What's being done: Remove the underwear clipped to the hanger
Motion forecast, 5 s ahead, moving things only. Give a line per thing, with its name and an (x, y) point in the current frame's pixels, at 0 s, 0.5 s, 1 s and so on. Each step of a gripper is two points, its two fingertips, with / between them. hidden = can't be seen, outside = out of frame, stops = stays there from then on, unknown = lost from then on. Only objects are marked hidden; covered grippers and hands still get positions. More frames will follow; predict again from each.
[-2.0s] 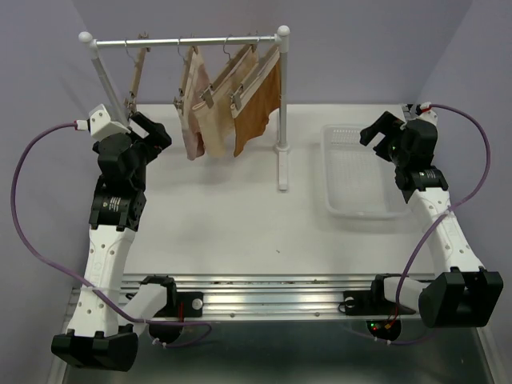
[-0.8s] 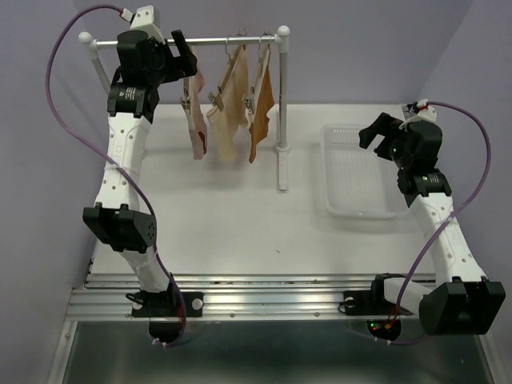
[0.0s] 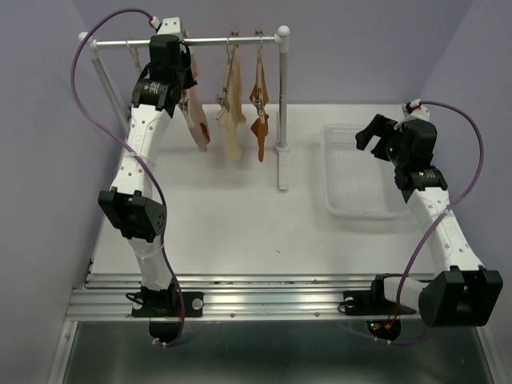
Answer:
pink underwear: (194, 101) (195, 99) (196, 97) (197, 103) (201, 128) (217, 172) (252, 212) (255, 223) (253, 226) stops
wooden clip hanger: (185, 70) (187, 69) (187, 67) (189, 75) (194, 107) (207, 158) (240, 195) (247, 205) stops
rust-brown underwear: (260, 105) (263, 105) (263, 104) (266, 102) (266, 101) stops
robot's left gripper: (183, 75)/(188, 74) (186, 74)/(188, 73) (185, 70)/(188, 70) (186, 78)/(189, 78) (191, 109)/(194, 109) (208, 161)/(211, 161) (243, 204)/(245, 205) stops
robot's right gripper: (356, 134)/(381, 142) (353, 135)/(378, 142) (350, 137)/(374, 142) (349, 137)/(373, 142) (342, 141)/(366, 141) (326, 157)/(341, 142) (296, 171)/(299, 147) (299, 182)/(293, 155) (288, 187)/(283, 161) (288, 196)/(279, 171) (288, 202)/(277, 176)

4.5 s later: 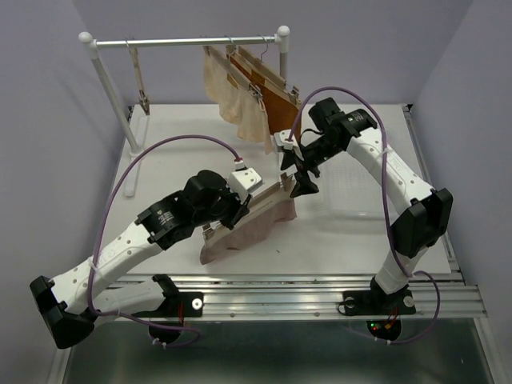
pink underwear: (252, 228) (251, 227) (250, 226) (235, 238) (228, 243) (229, 244) (235, 242) (238, 242) (250, 242) stops
wooden clip hanger: (249, 207) (248, 207) (247, 206) (247, 207) (244, 205) (247, 196) (251, 182) (256, 177) (264, 174) (269, 173) (272, 172)
robot's left gripper: (247, 207)/(248, 210) (244, 206)/(246, 208) (244, 206)/(246, 208) (244, 208)/(246, 210) (244, 205)/(246, 208) (246, 199)/(249, 201) (252, 180)/(255, 181) (255, 182)/(258, 182) (264, 179)/(266, 179) (270, 179)/(272, 180) (272, 178)/(274, 178)
robot's right gripper: (288, 196)/(279, 171) (288, 202)/(277, 176) (288, 200)/(278, 177) (281, 186)/(281, 185) (280, 193)/(276, 167) (276, 164)/(286, 136) (277, 154)/(297, 141) (276, 161)/(288, 155) (273, 163)/(276, 159) (271, 162)/(270, 158) (266, 162)/(266, 162)

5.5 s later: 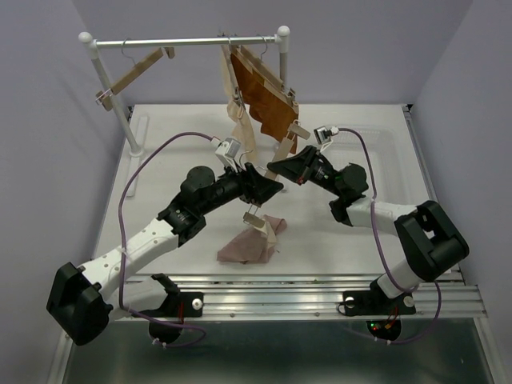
pink underwear: (253, 242) (254, 241) (266, 237) (262, 226) (261, 226) (260, 228) (259, 222) (256, 219) (251, 217) (245, 214) (246, 214)
wooden clip hanger: (276, 171) (279, 170) (286, 163) (276, 152) (275, 151) (274, 151) (274, 144) stops
robot's left gripper: (268, 178)/(282, 183) (251, 180)/(270, 187) (244, 191)/(262, 197) (249, 193)/(264, 200) (250, 195)/(260, 199) (254, 198)/(255, 199) (247, 188)/(250, 189) (238, 188)/(242, 189) (233, 185)/(238, 187) (231, 183)/(236, 185) (230, 182)/(236, 184)
robot's right gripper: (268, 163)/(267, 163) (271, 163)/(270, 163) (277, 153)/(277, 152) (271, 143)/(271, 142) (269, 143)/(269, 142) (269, 143)/(269, 142) (268, 137)/(267, 137) (263, 138)/(263, 137) (264, 139)/(264, 137) stops

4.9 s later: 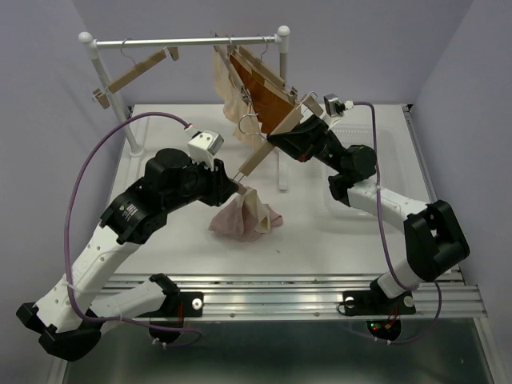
pink underwear: (246, 214) (246, 214) (246, 223) (246, 233) stops
wooden clip hanger: (272, 141) (273, 139) (274, 136) (275, 133) (274, 141) (274, 148) (272, 150) (255, 143) (214, 134) (189, 147) (181, 154)
robot's left gripper: (230, 182)/(236, 185) (230, 180)/(236, 182) (230, 177)/(236, 179) (230, 173)/(236, 176) (230, 174)/(236, 177) (209, 155)/(237, 165) (240, 166)/(262, 179) (259, 174)/(259, 175) (211, 162)/(213, 163) (185, 173)/(187, 173) (185, 180)/(187, 179)
robot's right gripper: (268, 139)/(267, 137) (269, 137)/(268, 135) (269, 132)/(268, 130) (270, 129)/(270, 127) (270, 130)/(270, 128) (268, 143)/(268, 141) (269, 145)/(269, 144) (271, 143)/(270, 141) (270, 146)/(273, 135) (249, 161)/(267, 148) (249, 229)/(263, 214)

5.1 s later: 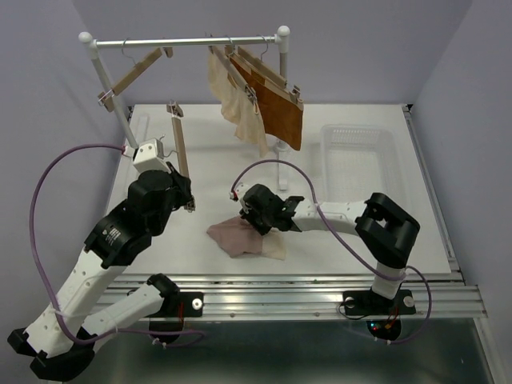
pink underwear: (247, 235) (307, 157) (368, 140) (350, 173) stops
wooden clip hanger: (182, 155) (184, 149) (188, 138) (182, 98) (174, 76) (160, 67) stops
robot's left gripper: (186, 179)/(188, 179) (188, 174)/(190, 173) (190, 168)/(192, 167) (184, 123)/(186, 122) (172, 80)/(174, 80) (161, 84)/(164, 84) (148, 94)/(179, 91) (168, 85)/(199, 78) (218, 77)/(246, 69) (219, 74)/(246, 64) (228, 77)/(231, 76)
robot's right gripper: (256, 225)/(257, 223) (310, 152)/(310, 152) (355, 129)/(382, 133) (349, 138)/(380, 142) (351, 135)/(382, 140) (351, 135)/(382, 140) (338, 135)/(369, 135) (337, 135)/(368, 135) (341, 136)/(373, 137) (346, 136)/(378, 138) (348, 134)/(380, 136)

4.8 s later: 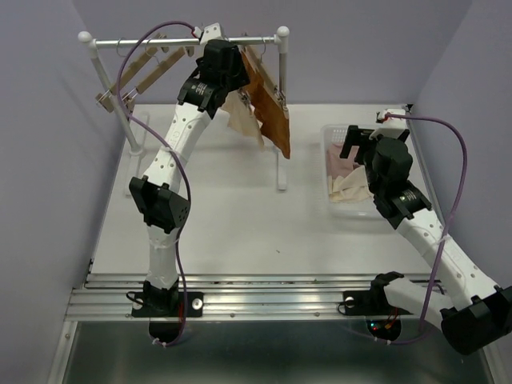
beige underwear: (238, 98) (230, 96) (214, 100) (223, 145) (238, 194) (250, 215) (254, 220) (254, 223) (249, 227) (237, 238) (240, 238)
wooden clip hanger: (228, 67) (218, 62) (210, 66) (218, 114) (233, 171) (252, 192) (257, 197) (258, 200) (257, 201) (257, 202) (257, 195)
robot's left gripper: (223, 81)/(242, 74) (223, 76)/(225, 75) (211, 80)/(214, 80) (216, 120)/(219, 120) (229, 189)/(231, 191) (248, 204)/(250, 206) (254, 207)/(256, 210) (252, 207)/(254, 210) (251, 209)/(253, 211) (249, 209)/(251, 212) (252, 203)/(254, 205)
robot's right gripper: (348, 135)/(381, 137) (345, 134)/(377, 136) (341, 135)/(373, 135) (329, 142)/(360, 135) (298, 183)/(306, 155) (307, 186)/(301, 154) (299, 193)/(290, 163) (294, 196)/(286, 166) (292, 180)/(291, 177) (291, 182)/(290, 177) (285, 170)/(292, 139)

